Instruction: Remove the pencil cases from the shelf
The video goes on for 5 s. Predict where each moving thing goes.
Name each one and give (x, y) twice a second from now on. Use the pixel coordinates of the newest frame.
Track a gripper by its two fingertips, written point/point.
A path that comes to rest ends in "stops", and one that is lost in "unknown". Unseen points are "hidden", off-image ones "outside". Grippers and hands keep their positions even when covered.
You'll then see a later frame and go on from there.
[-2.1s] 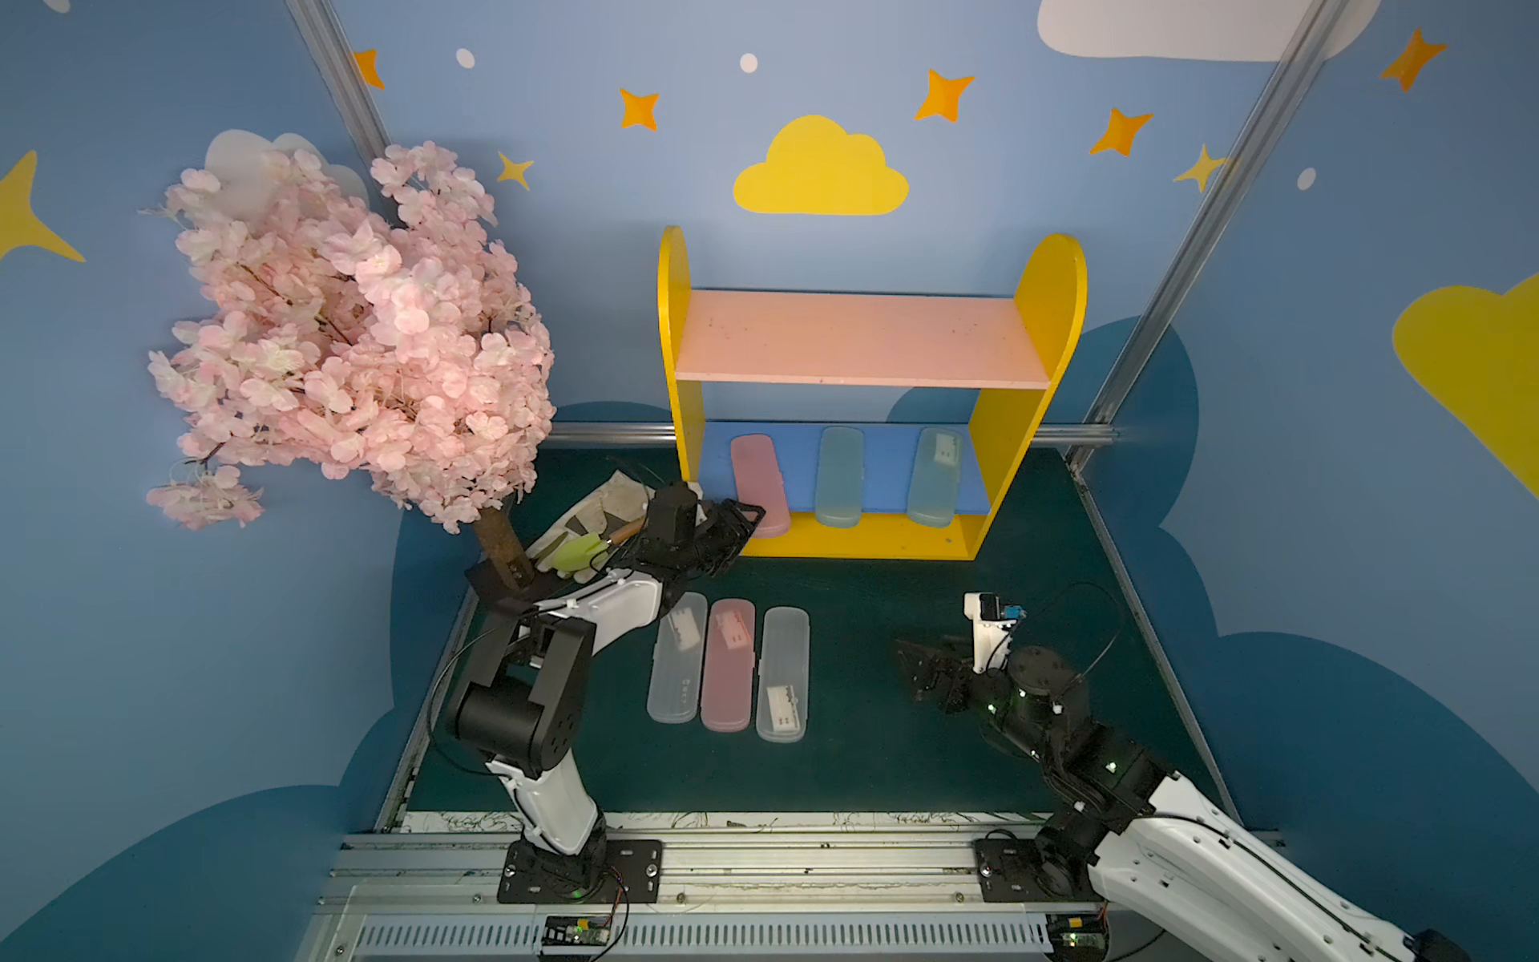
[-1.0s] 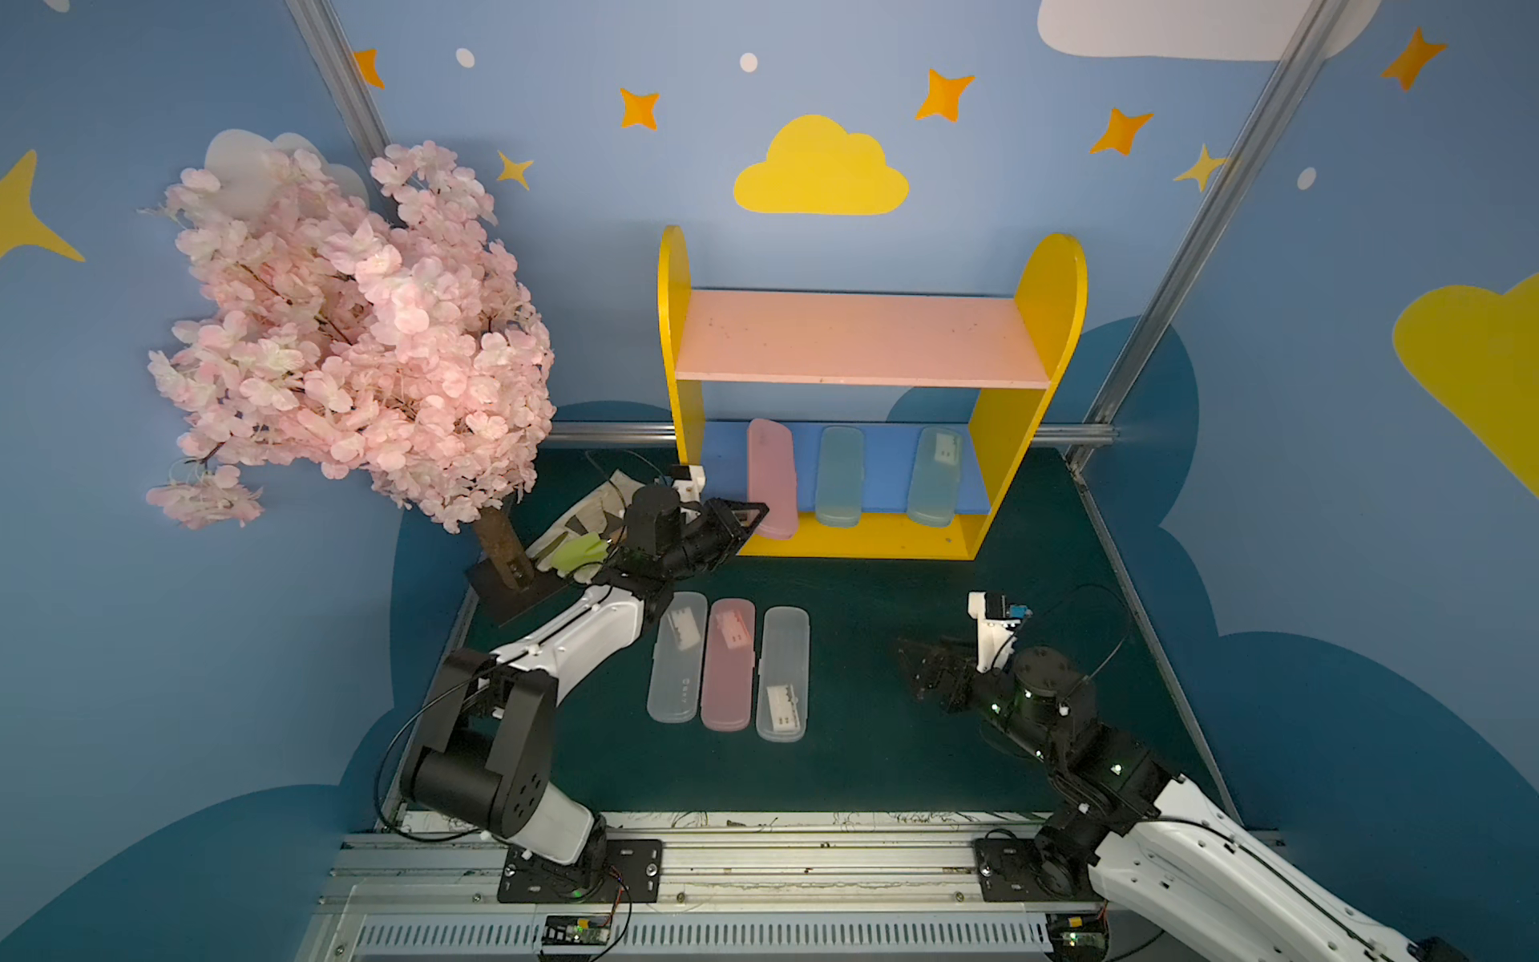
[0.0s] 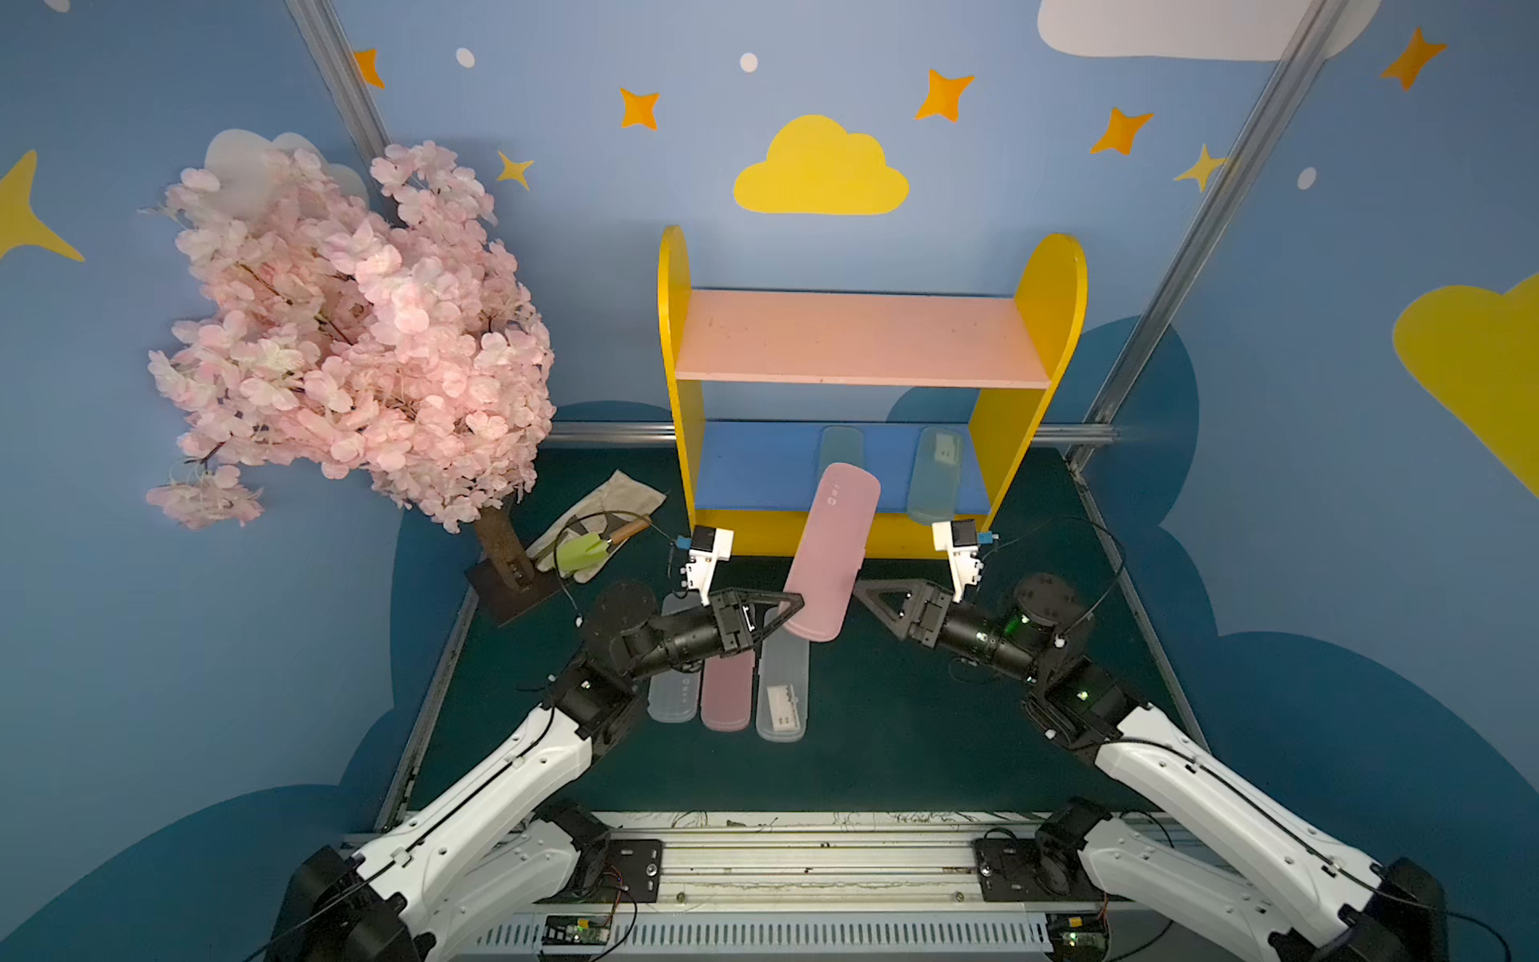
pink pencil case: (832, 551) (831, 554) (828, 552) (829, 568) (847, 628) (848, 669) (837, 676) stops
robot's left gripper: (800, 602)/(802, 601) (796, 607)/(799, 606) (796, 606)/(798, 605) (779, 612)/(796, 604) (729, 623)/(761, 608) (721, 635)/(756, 617) (719, 636)/(753, 618) (718, 635)/(752, 617) (717, 635)/(751, 616) (728, 632)/(763, 611) (759, 602)/(793, 571)
robot's right gripper: (856, 586)/(869, 588) (845, 560)/(847, 566) (838, 550)/(838, 554) (836, 558)/(836, 561) (859, 629)/(864, 631) (854, 665)/(861, 669) (842, 665)/(848, 669) (837, 661)/(843, 665) (834, 660)/(853, 672) (845, 666)/(872, 678) (868, 648)/(911, 653)

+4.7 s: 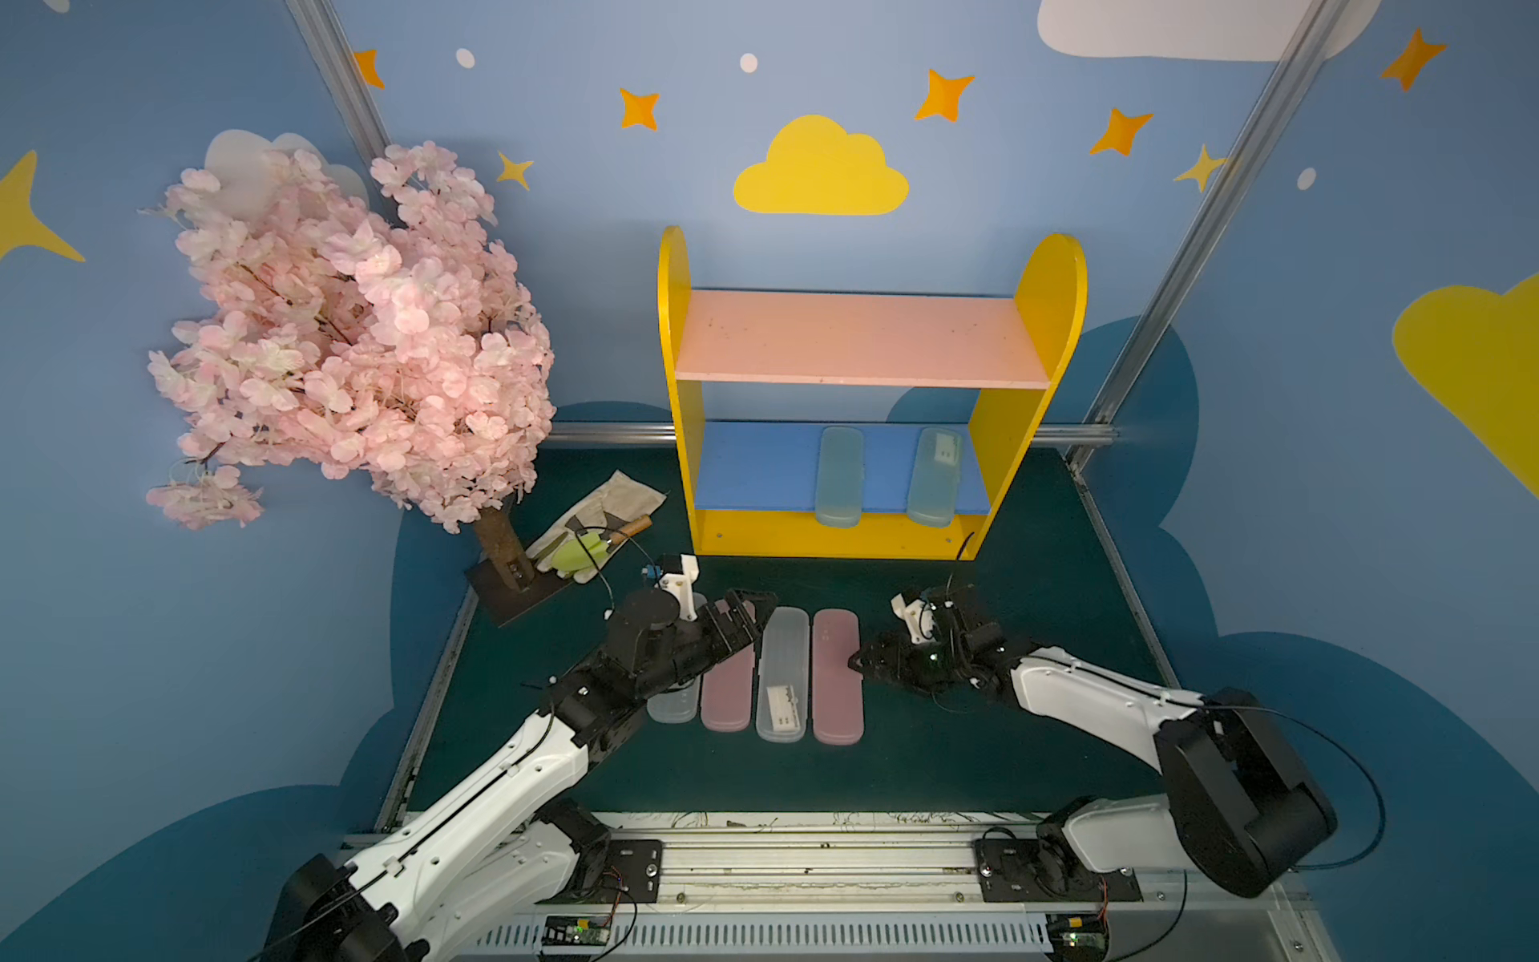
plain blue pencil case: (839, 476) (839, 476) (839, 476) (840, 476) (842, 474) (846, 474) (847, 484) (832, 511) (812, 527) stops
robot's left gripper: (740, 620)/(775, 596) (773, 584)/(806, 552) (805, 550)/(835, 518) (810, 523)/(833, 496) (822, 511)/(836, 493) (832, 501)/(838, 493) (834, 511)/(839, 505) (812, 550)/(815, 545) (786, 576)/(788, 572) stops
robot's right gripper: (851, 662)/(886, 674) (889, 644)/(934, 647) (925, 646)/(971, 646) (929, 650)/(976, 650) (929, 650)/(977, 650) (930, 651)/(978, 652) (930, 651)/(976, 652) (899, 618)/(933, 623) (867, 566)/(880, 582) (834, 542)/(841, 554) (817, 541)/(824, 553)

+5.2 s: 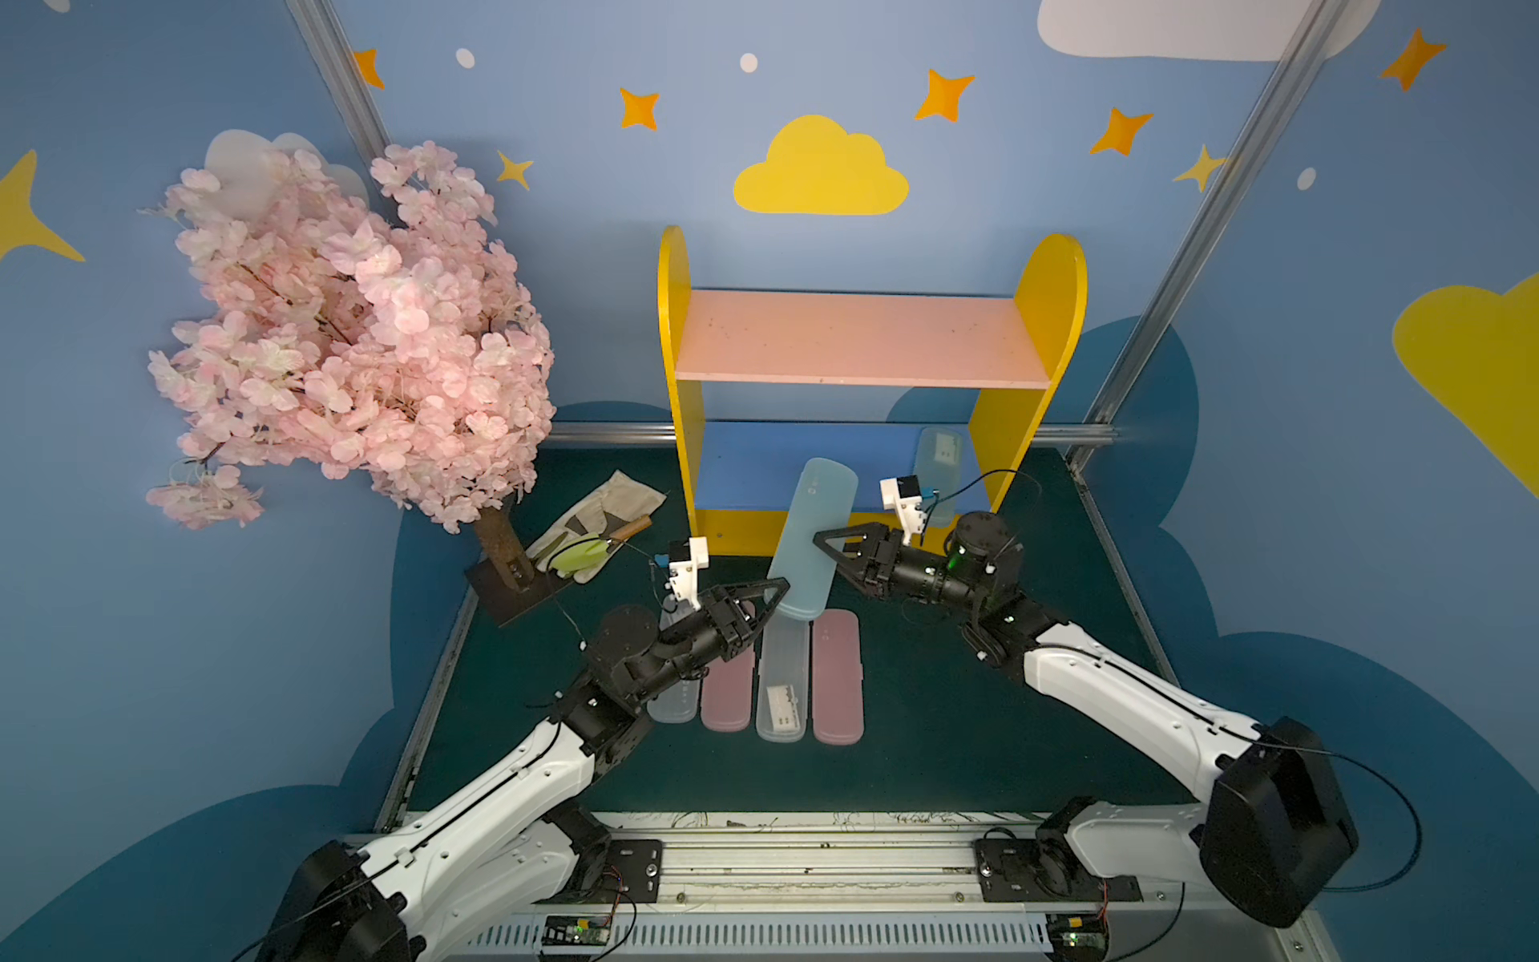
plain blue pencil case: (813, 539) (811, 545) (835, 582) (886, 636) (900, 671) (890, 678) stops
robot's left gripper: (785, 587)/(787, 583) (787, 589)/(791, 581) (747, 604)/(769, 582) (730, 621)/(760, 599) (732, 623)/(764, 601) (732, 623)/(764, 601) (732, 623)/(763, 600) (736, 625)/(768, 601) (757, 628)/(789, 602) (788, 616)/(822, 591) (834, 587)/(869, 560)
robot's right gripper: (814, 539)/(820, 550) (813, 532)/(814, 537) (832, 577)/(836, 581) (896, 639)/(902, 642) (901, 669)/(907, 673) (890, 674)/(896, 678) (888, 676)/(894, 679) (884, 669)/(898, 678) (890, 668)/(915, 681) (892, 673)/(918, 687) (912, 656)/(955, 669)

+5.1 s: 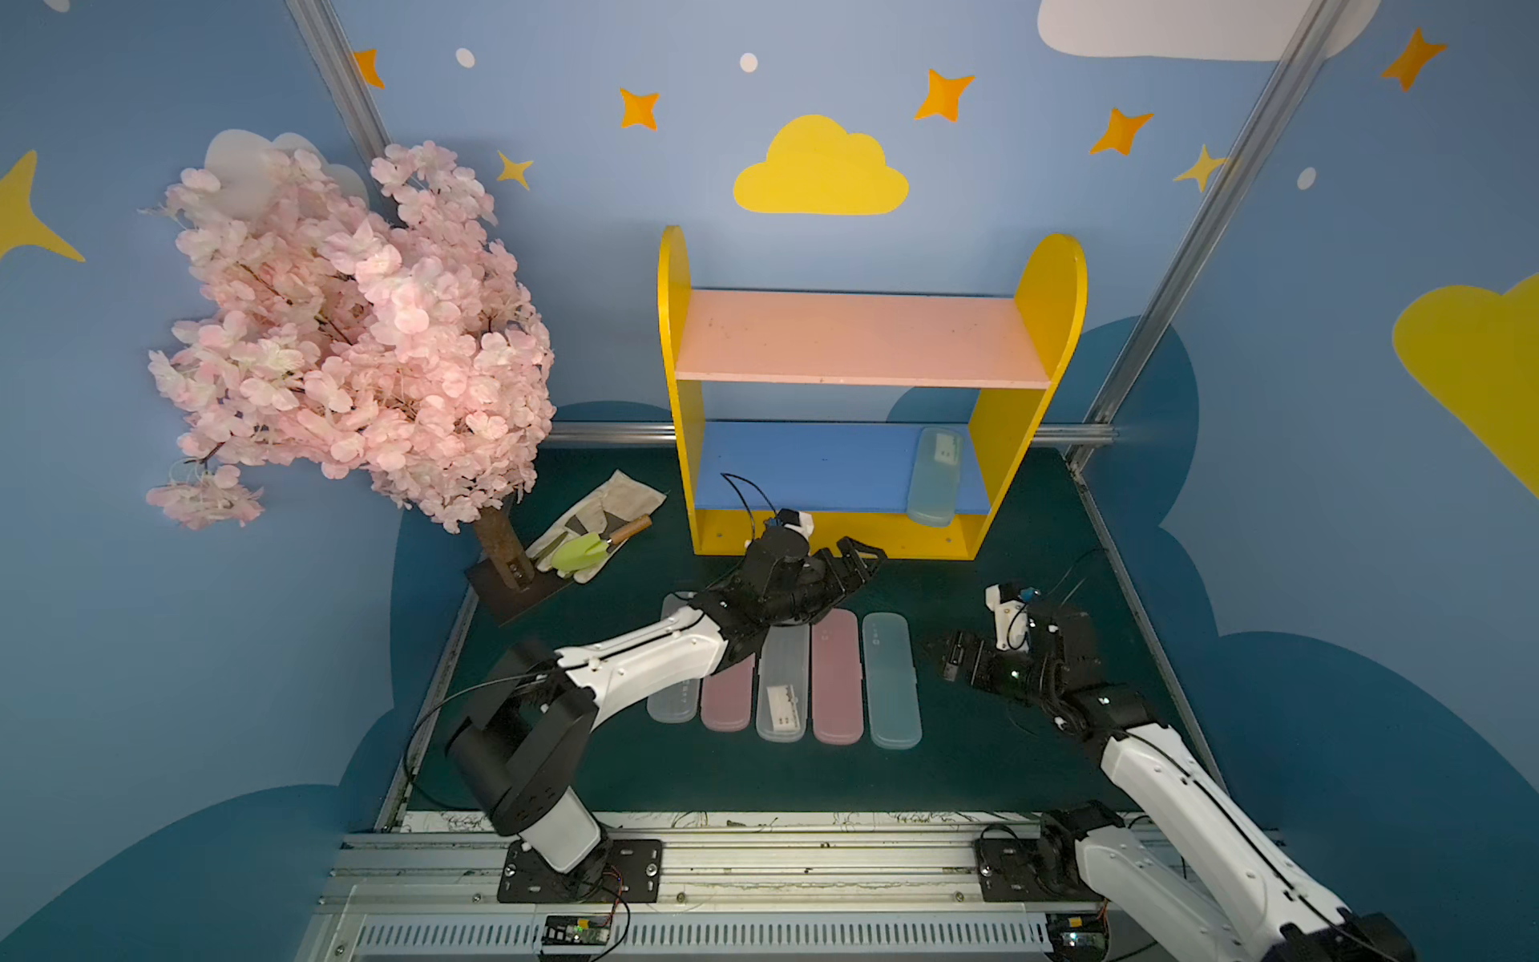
blue pencil case with label: (935, 476) (935, 476) (935, 476) (935, 476) (938, 476) (935, 480) (918, 494) (896, 507) (875, 519) stops
robot's left gripper: (849, 579)/(884, 551) (887, 545)/(915, 519) (910, 517)/(931, 495) (914, 507)/(930, 490) (923, 504)/(931, 494) (929, 500)/(934, 494) (895, 515)/(899, 510) (860, 557)/(862, 551) (850, 566)/(851, 561) stops
robot's right gripper: (927, 644)/(972, 657) (961, 643)/(1010, 655) (965, 647)/(1015, 659) (965, 648)/(1015, 660) (966, 648)/(1017, 660) (968, 648)/(1018, 660) (948, 642)/(988, 653) (929, 589)/(947, 604) (907, 542)/(913, 559) (888, 527)/(890, 538) (880, 525)/(881, 535)

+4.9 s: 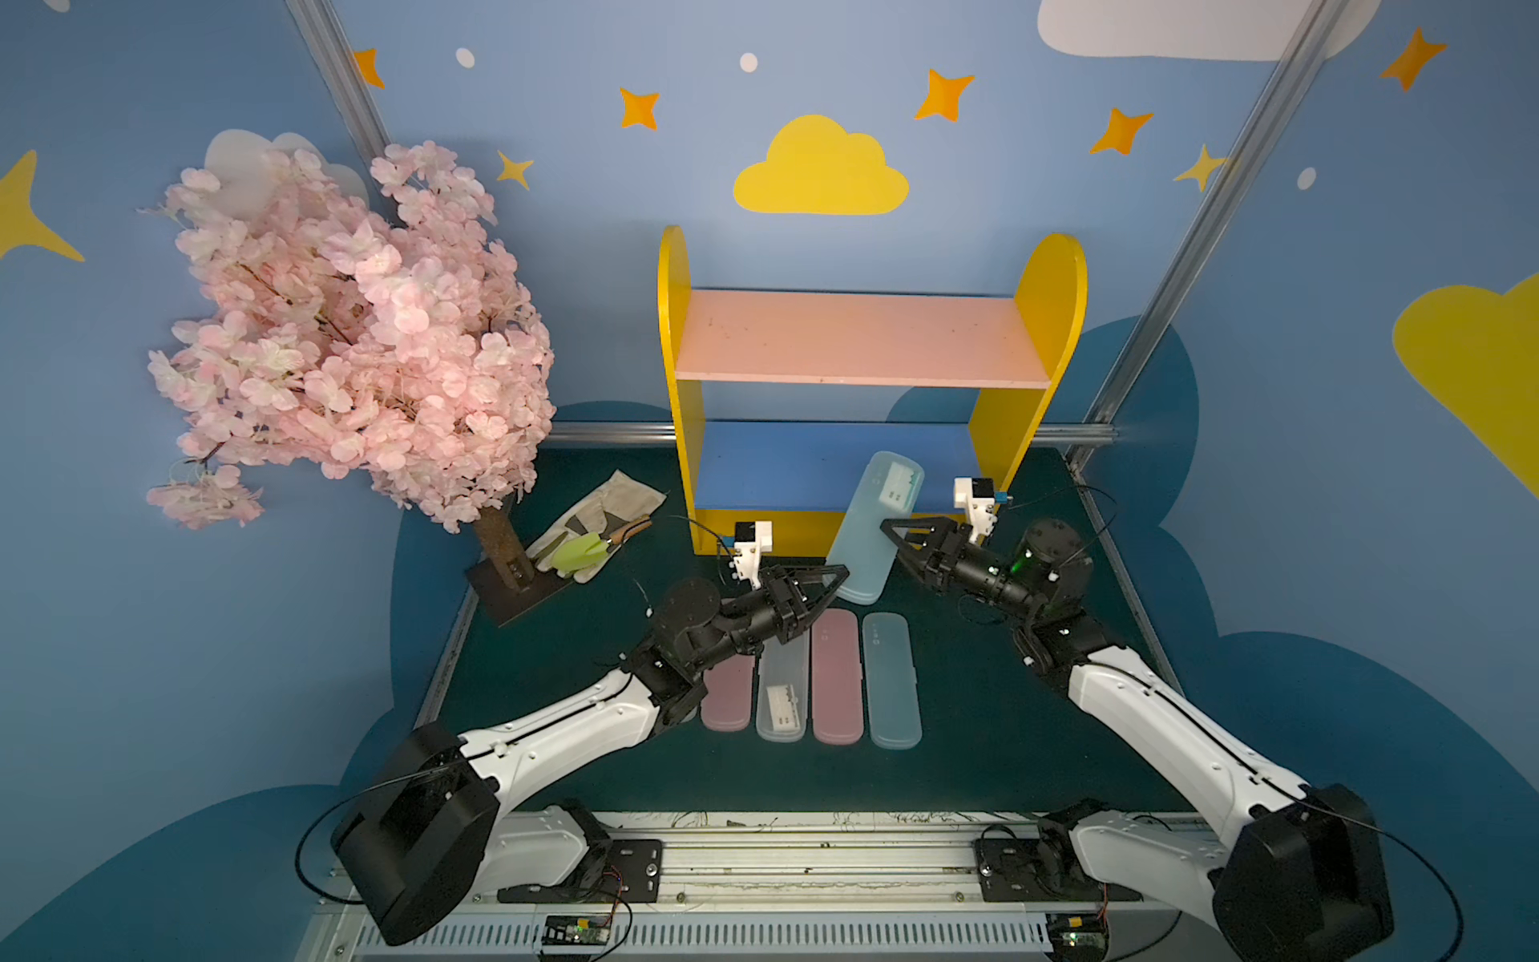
blue pencil case with label: (873, 527) (870, 529) (904, 592) (947, 640) (944, 652) (941, 664) (942, 669) stops
robot's left gripper: (846, 576)/(848, 571) (843, 587)/(851, 569) (771, 600)/(801, 584) (731, 620)/(768, 603) (723, 621)/(759, 603) (716, 622)/(751, 603) (711, 626)/(746, 607) (706, 627)/(742, 607) (699, 631)/(738, 611) stops
robot's right gripper: (882, 525)/(883, 535) (880, 526)/(880, 531) (908, 587)/(913, 591) (953, 641)/(961, 645) (943, 652)/(950, 655) (941, 660)/(948, 663) (937, 662)/(951, 668) stops

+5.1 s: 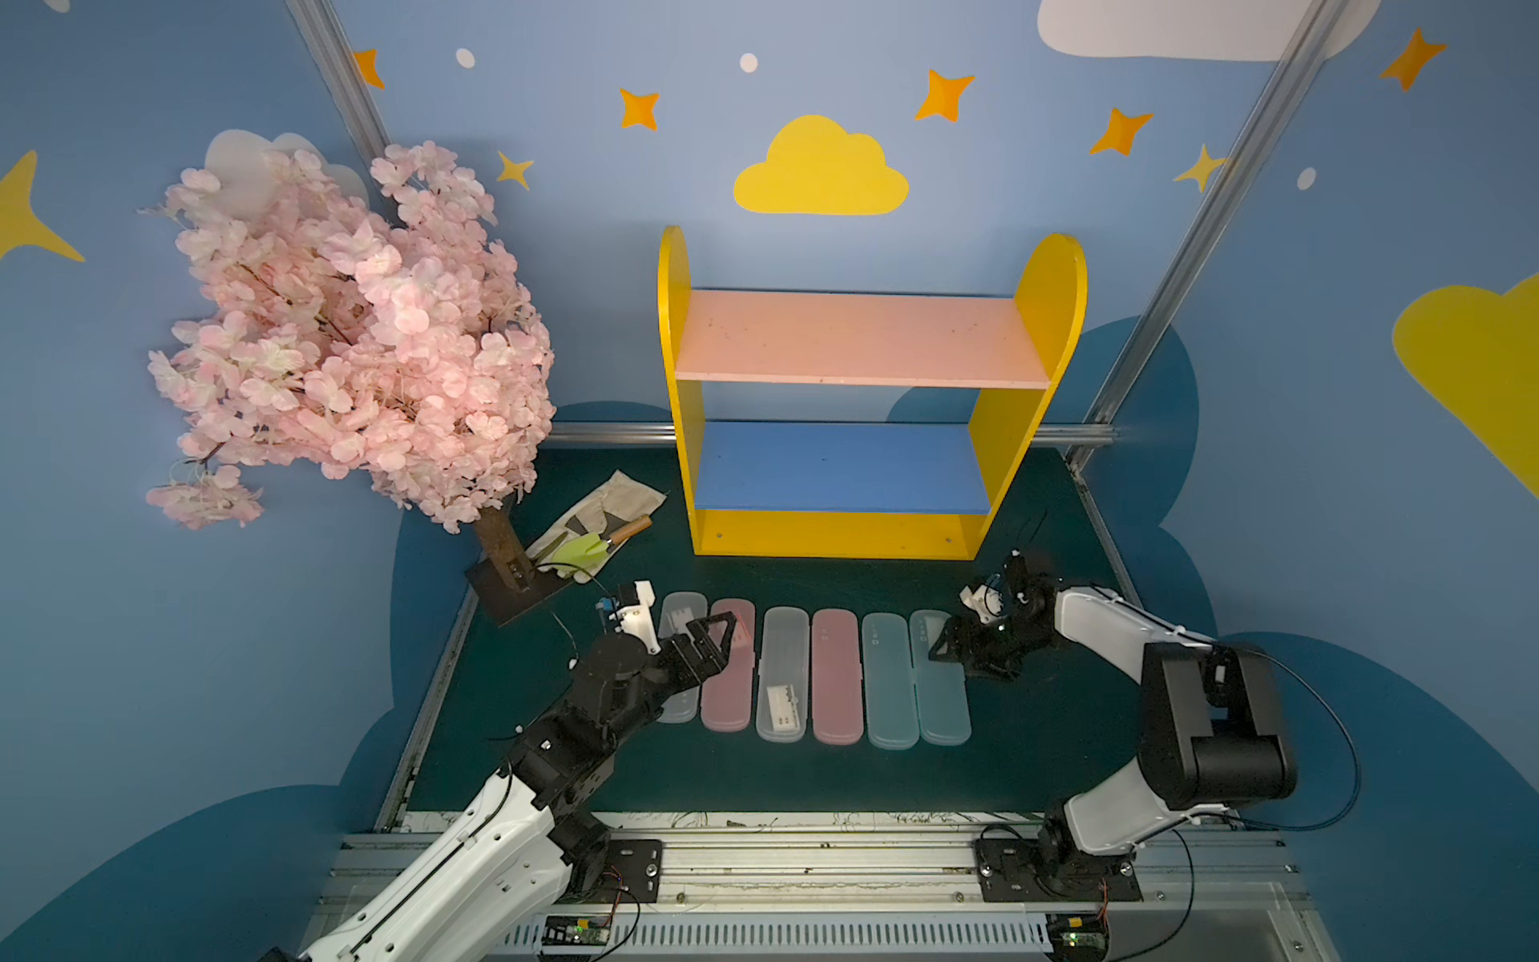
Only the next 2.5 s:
robot's left gripper: (690, 632)/(732, 615) (642, 616)/(701, 607) (565, 599)/(631, 590) (573, 601)/(631, 594) (594, 581)/(648, 579) (596, 581)/(651, 580)
robot's right gripper: (930, 657)/(963, 670) (942, 627)/(990, 641) (967, 621)/(1020, 629) (975, 605)/(1030, 610) (981, 601)/(1038, 604) (980, 593)/(1033, 595)

